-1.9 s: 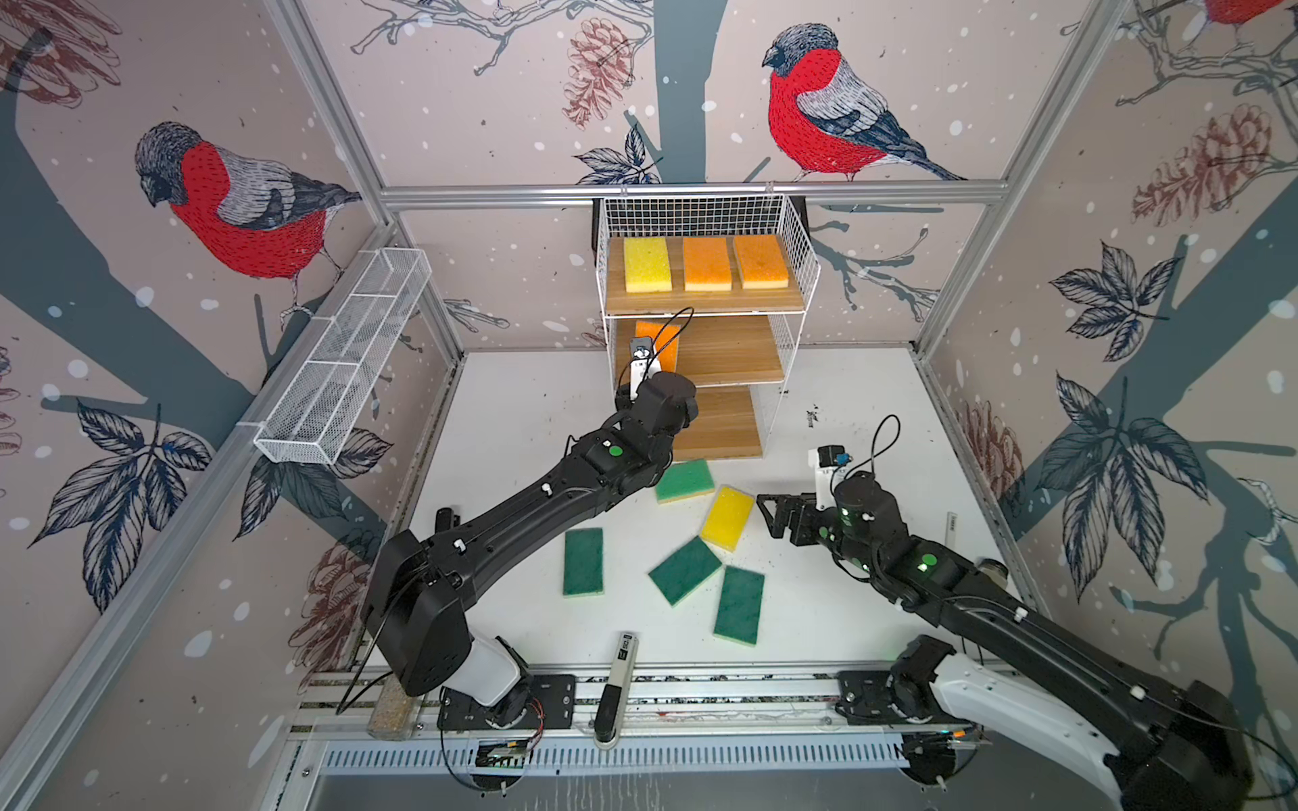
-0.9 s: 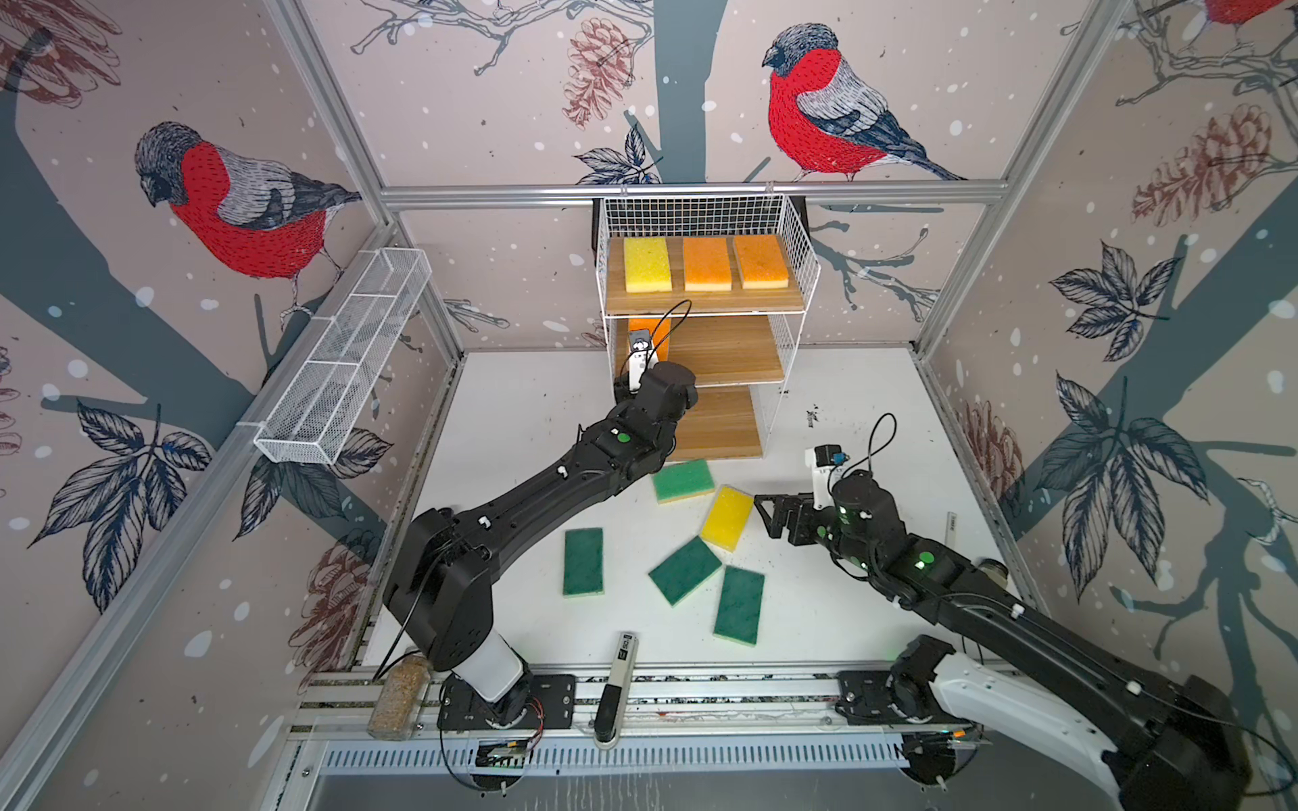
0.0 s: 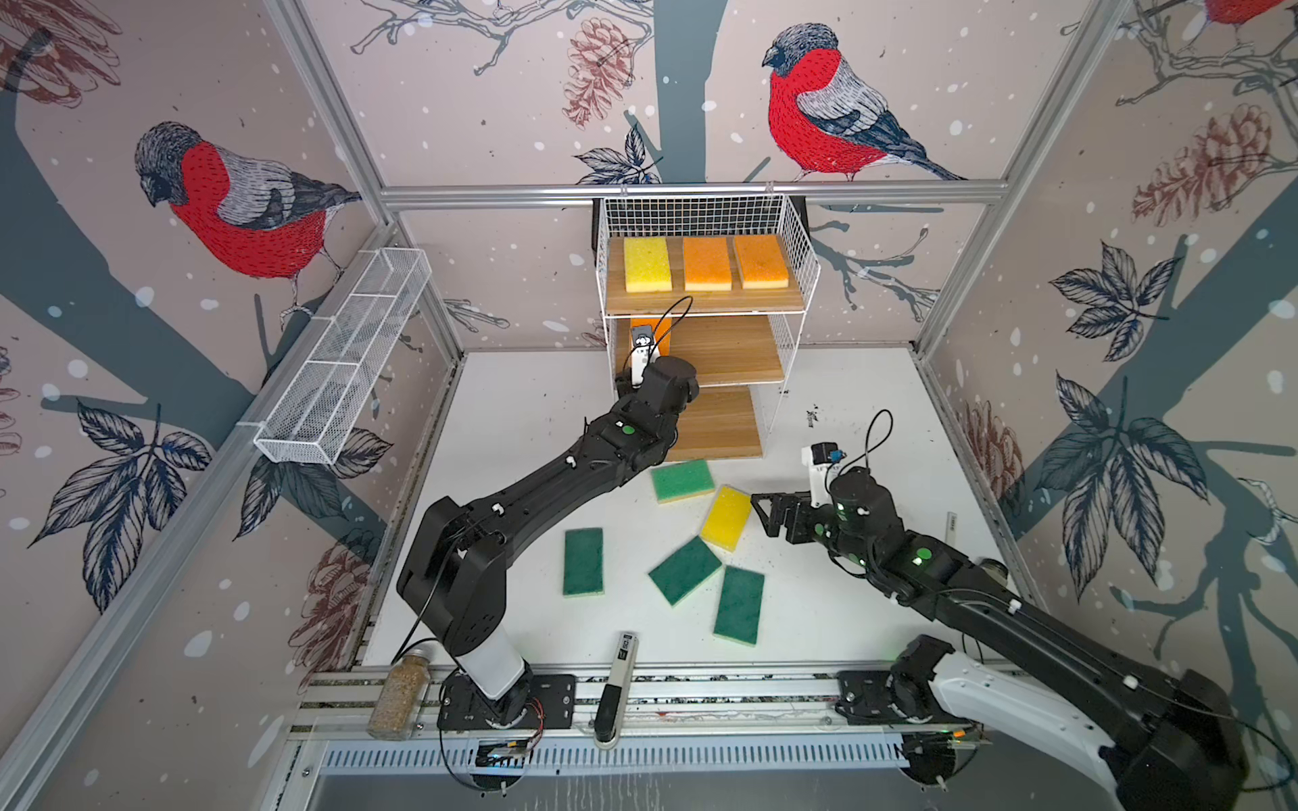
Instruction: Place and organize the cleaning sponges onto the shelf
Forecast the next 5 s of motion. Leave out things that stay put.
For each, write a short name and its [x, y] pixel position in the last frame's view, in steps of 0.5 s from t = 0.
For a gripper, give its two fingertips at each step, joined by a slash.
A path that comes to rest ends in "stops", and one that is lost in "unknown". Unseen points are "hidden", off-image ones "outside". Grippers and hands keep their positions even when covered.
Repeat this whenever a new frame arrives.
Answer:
robot's left gripper: [632, 370]/[666, 366] [630, 372]/[667, 367] [624, 371]/[664, 366] [625, 369]/[661, 363] [627, 365]/[666, 358] [630, 364]/[674, 356] [624, 362]/[669, 354] [614, 373]/[658, 365] [579, 398]/[621, 390] [551, 420]/[591, 412] [551, 418]/[588, 411]
robot's right gripper: [753, 498]/[793, 496] [753, 499]/[793, 496] [753, 499]/[793, 497] [753, 500]/[793, 498] [755, 501]/[795, 500] [756, 501]/[796, 499] [759, 501]/[798, 500] [754, 496]/[789, 494] [727, 458]/[748, 457] [697, 411]/[708, 413] [693, 374]/[698, 378]

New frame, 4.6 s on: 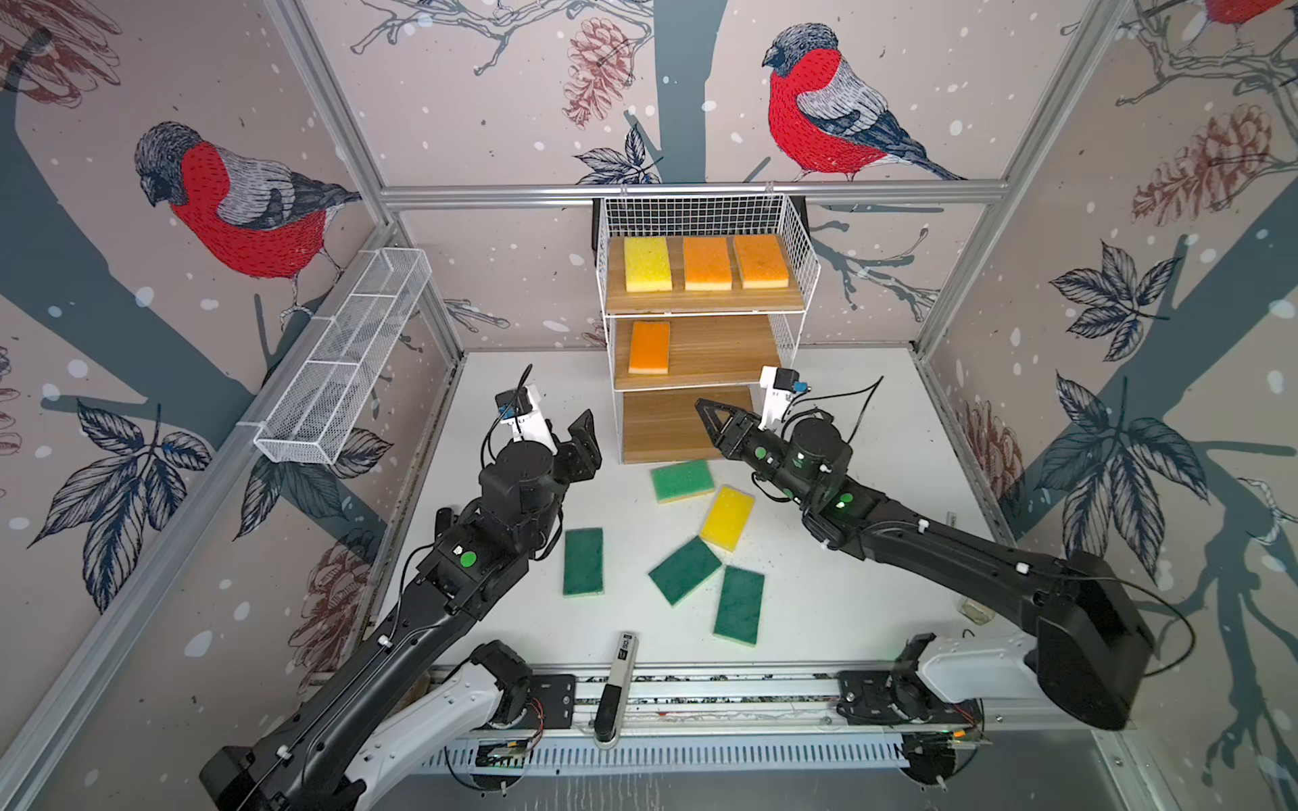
robot's left gripper: [551, 421]/[590, 413] [549, 418]/[585, 410] [546, 418]/[580, 411] [541, 418]/[573, 410] stops
robot's right gripper: [697, 403]/[707, 406] [690, 368]/[695, 372] [674, 346]/[678, 352] [670, 333]/[674, 340] [669, 326]/[673, 335] [670, 327]/[675, 338] [667, 324]/[672, 335] [662, 326]/[667, 337] [661, 327]/[668, 337] [659, 327]/[667, 337] [672, 344]/[682, 353]

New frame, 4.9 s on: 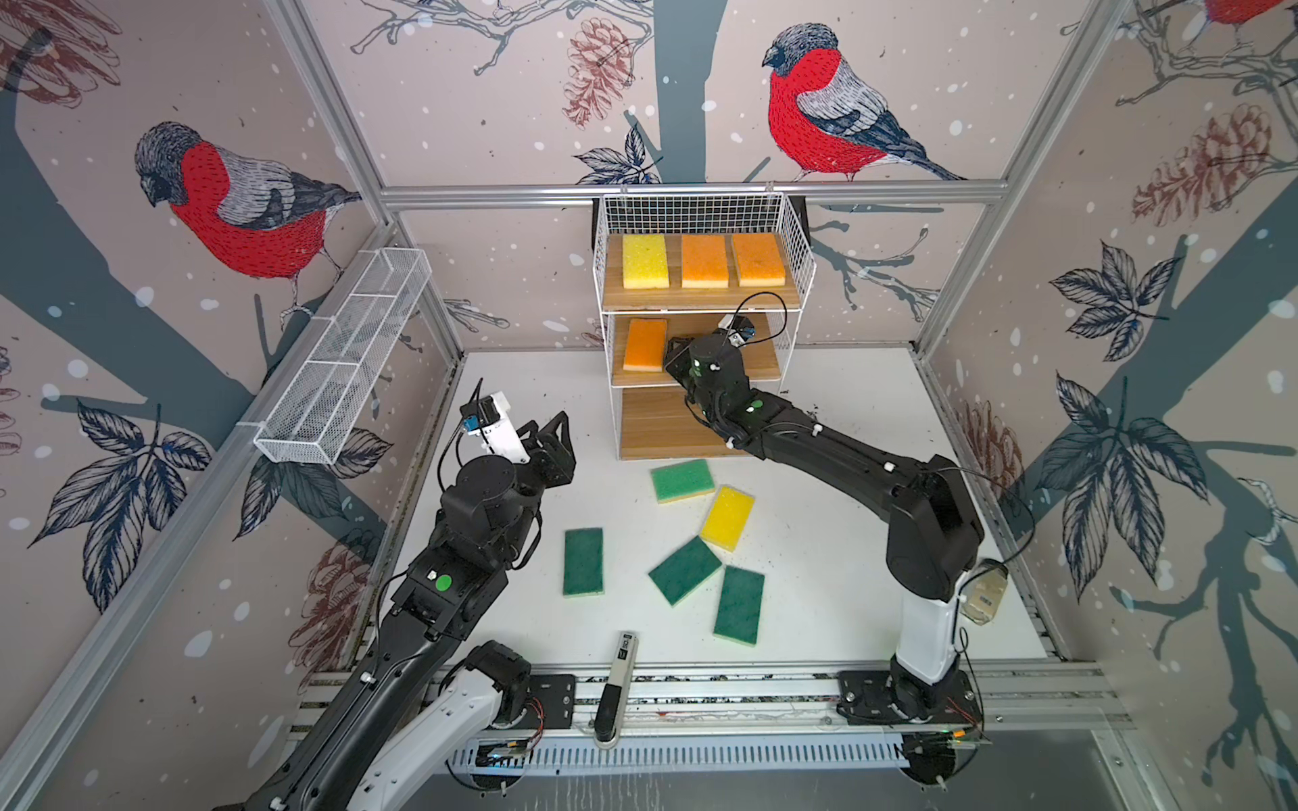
robot's left gripper: [536, 422]/[565, 415] [537, 422]/[564, 415] [537, 425]/[564, 418] [534, 428]/[560, 421] [533, 429]/[559, 422] [533, 430]/[559, 423] [533, 430]/[559, 423] [533, 430]/[559, 423] [534, 430]/[560, 423] [539, 428]/[574, 419] [566, 460]/[608, 455]
robot's right gripper: [670, 338]/[680, 348] [669, 355]/[680, 361] [667, 374]/[673, 374] [655, 379]/[656, 379] [649, 375]/[650, 375] [650, 371]/[652, 371] [656, 368]/[657, 368] [662, 365]/[663, 365] [657, 368]/[659, 368] [678, 390]/[691, 390] [726, 451]/[761, 451]

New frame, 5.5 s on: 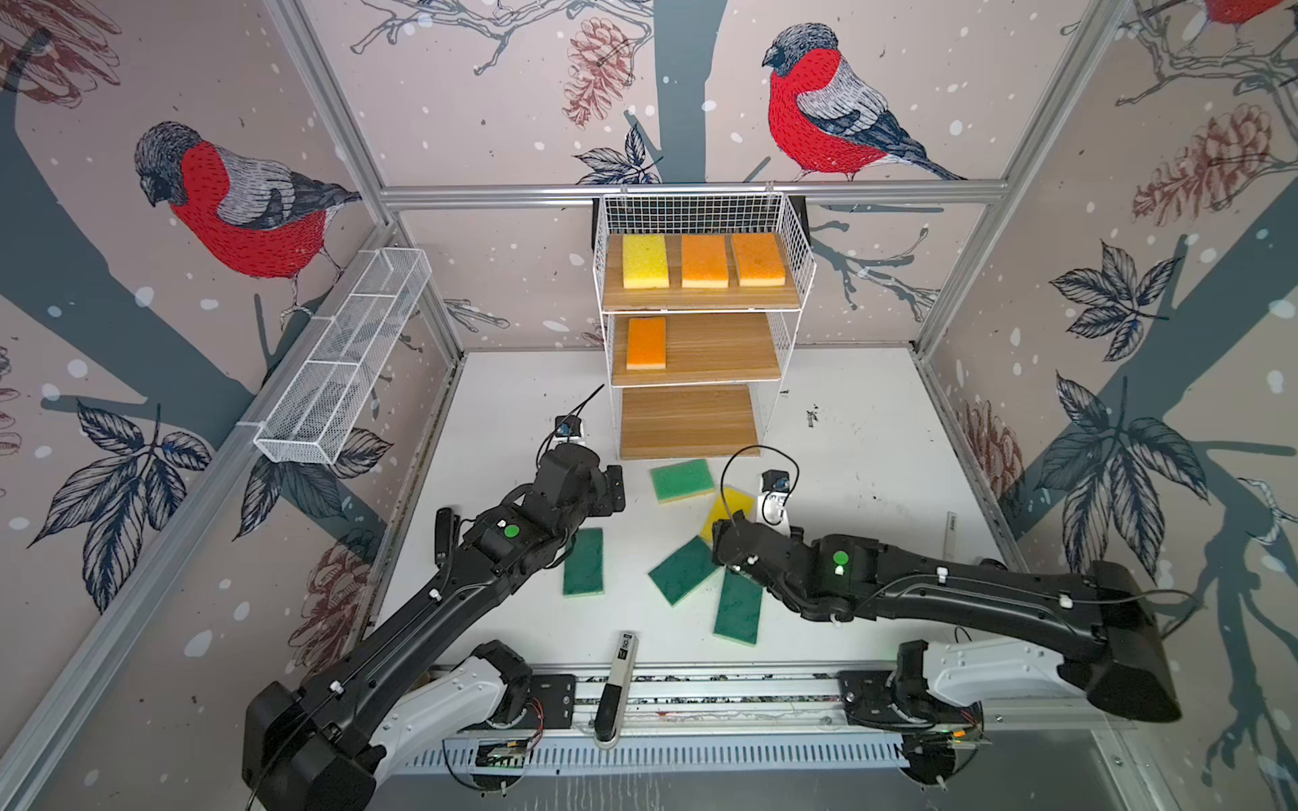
dark green sponge: [740, 604] [740, 604] [740, 604] [740, 604] [740, 604] [740, 604] [739, 603] [737, 589] [735, 566] [738, 521] [754, 445]
robot's right gripper: [714, 526]/[765, 530] [711, 583]/[765, 590] [714, 610]/[767, 618] [713, 621]/[766, 628] [717, 625]/[763, 630] [723, 627]/[762, 629] [721, 628]/[765, 629] [726, 625]/[765, 625] [715, 611]/[755, 610] [712, 554]/[751, 554] [734, 473]/[773, 475]

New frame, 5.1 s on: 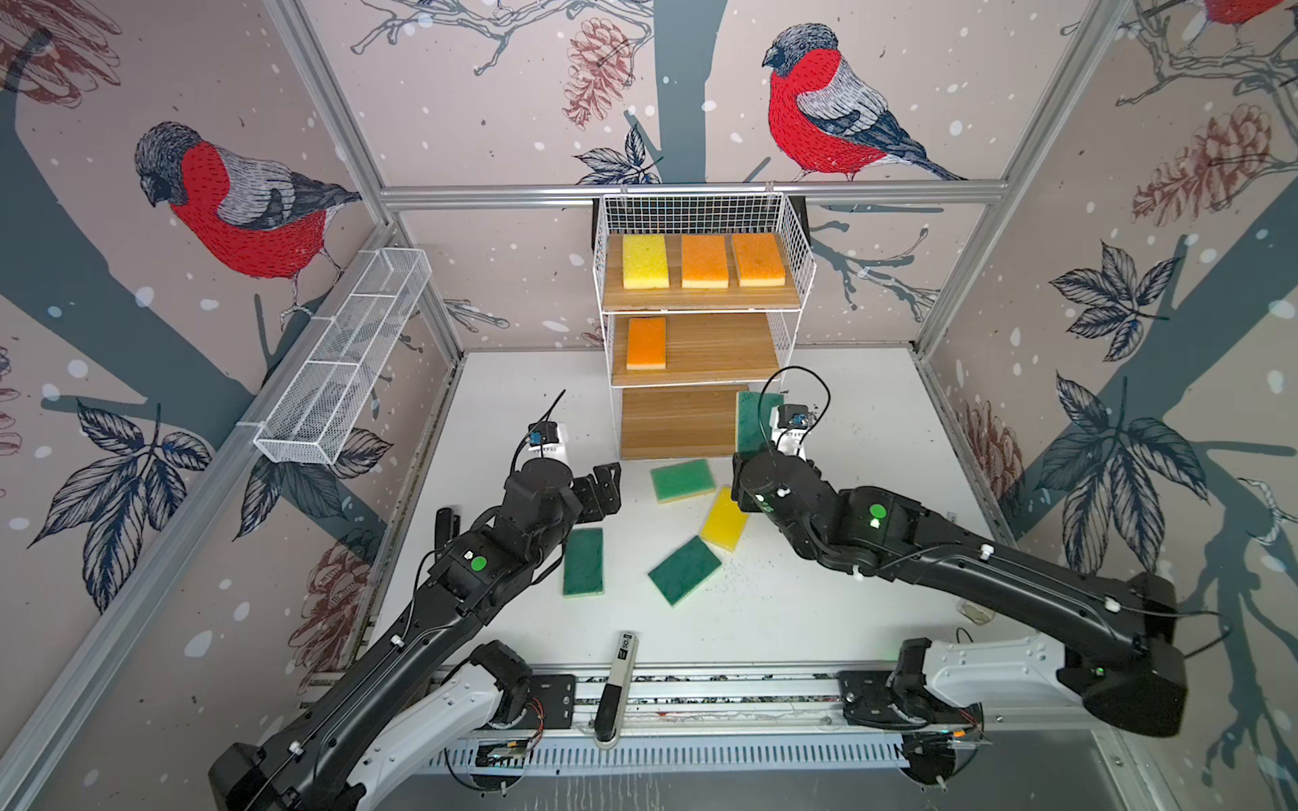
dark green sponge: [759, 426] [742, 389] [732, 367] [706, 349] [698, 341] [696, 341] [698, 353] stops
robot's right gripper: [735, 459]/[774, 460] [724, 421]/[764, 420] [715, 398]/[754, 396] [689, 379]/[728, 376] [680, 370]/[719, 366] [680, 367]/[719, 363] [680, 366]/[721, 363] [680, 364]/[722, 363] [682, 363]/[729, 361] [685, 374]/[733, 372] [702, 397]/[744, 396]

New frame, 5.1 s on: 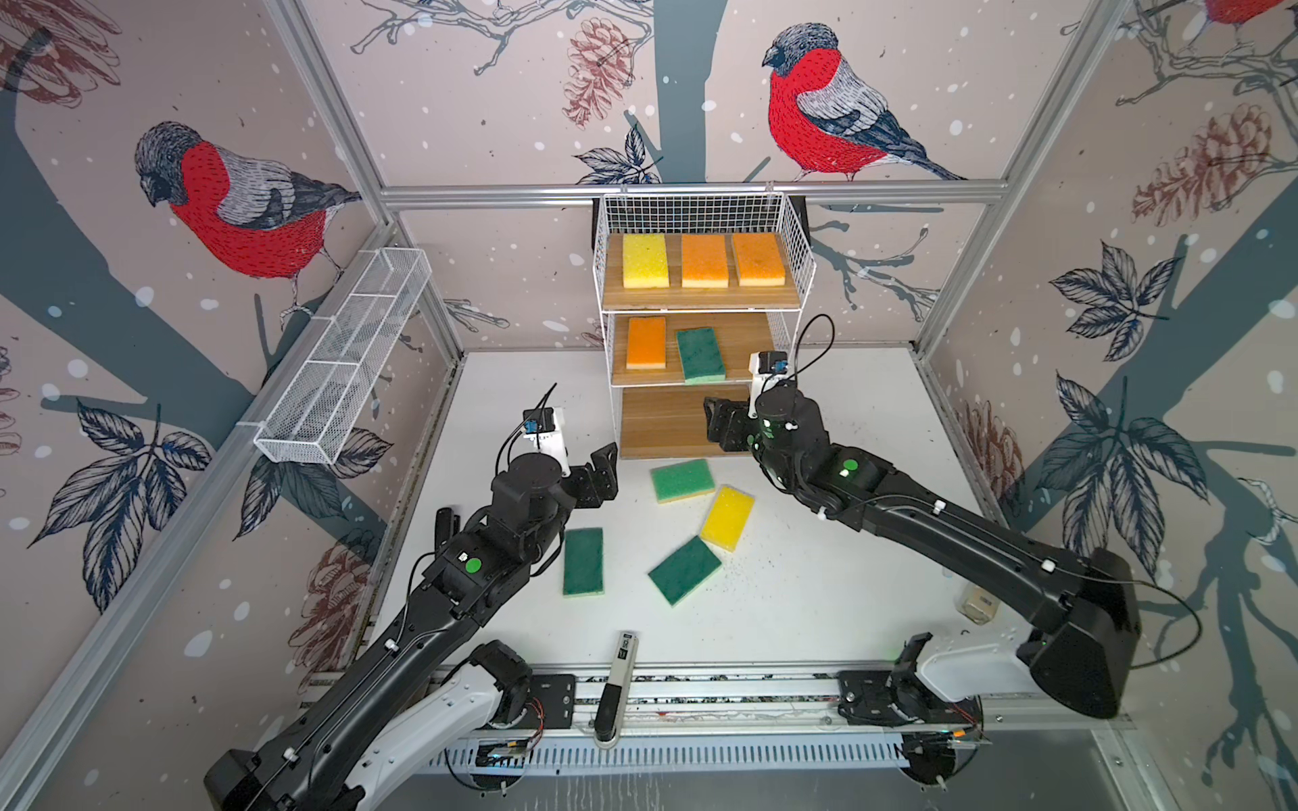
robot's right gripper: [706, 401]/[746, 401] [702, 401]/[734, 401] [713, 395]/[729, 396] [705, 379]/[721, 381] [698, 373]/[713, 375] [694, 368]/[708, 371] [708, 366]/[728, 369] [710, 360]/[730, 363] [701, 356]/[721, 359] [699, 353]/[716, 356] [703, 351]/[712, 354]

